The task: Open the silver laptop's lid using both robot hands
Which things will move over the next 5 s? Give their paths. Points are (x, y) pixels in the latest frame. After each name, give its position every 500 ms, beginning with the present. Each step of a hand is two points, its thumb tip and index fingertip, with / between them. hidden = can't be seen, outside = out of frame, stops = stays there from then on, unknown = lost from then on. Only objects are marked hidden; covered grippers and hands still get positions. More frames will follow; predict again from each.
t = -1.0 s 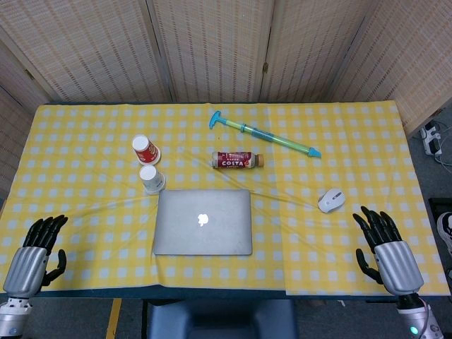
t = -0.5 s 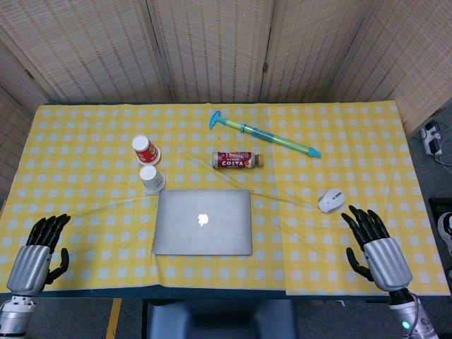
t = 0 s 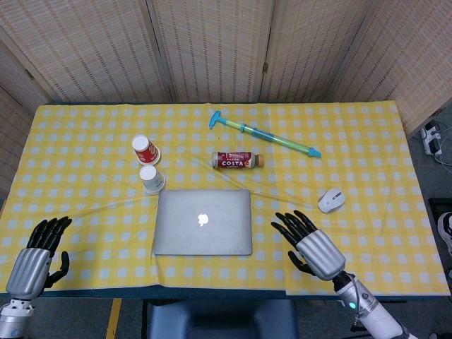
silver laptop: (203, 222) (203, 222) (203, 222) (203, 222) (203, 220) (202, 216) (201, 213) (201, 211) stops
left robot hand: (65, 252)/(71, 220) (61, 256)/(69, 223) (59, 256)/(67, 224) (58, 255)/(65, 224) (58, 255)/(65, 223) (60, 255)/(68, 223) (81, 257)/(92, 228) (124, 263)/(145, 241) (150, 261)/(175, 245) (156, 253)/(179, 237) (156, 253)/(178, 237)
right robot hand: (290, 252)/(271, 223) (228, 259)/(205, 231) (210, 258)/(186, 232) (202, 256)/(178, 230) (201, 254)/(177, 228) (198, 248)/(176, 227) (194, 243)/(173, 225) (191, 238)/(170, 220) (190, 233)/(169, 215) (189, 231)/(168, 213) (195, 220)/(174, 200)

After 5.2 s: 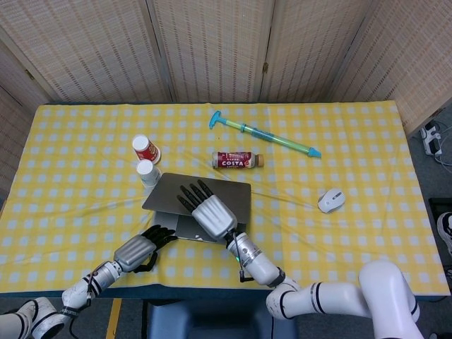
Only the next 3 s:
silver laptop: (200, 209) (200, 208) (201, 199) (202, 191) stops
left robot hand: (156, 253)/(177, 237) (155, 252)/(176, 237) (155, 252)/(176, 237) (154, 252)/(175, 237) (151, 251)/(173, 235) (135, 246)/(155, 226) (114, 238)/(133, 215)
right robot hand: (197, 215)/(177, 196) (213, 188)/(196, 166) (228, 161)/(214, 137) (239, 146)/(229, 120) (245, 143)/(234, 116) (266, 158)/(253, 130) (300, 174)/(286, 144)

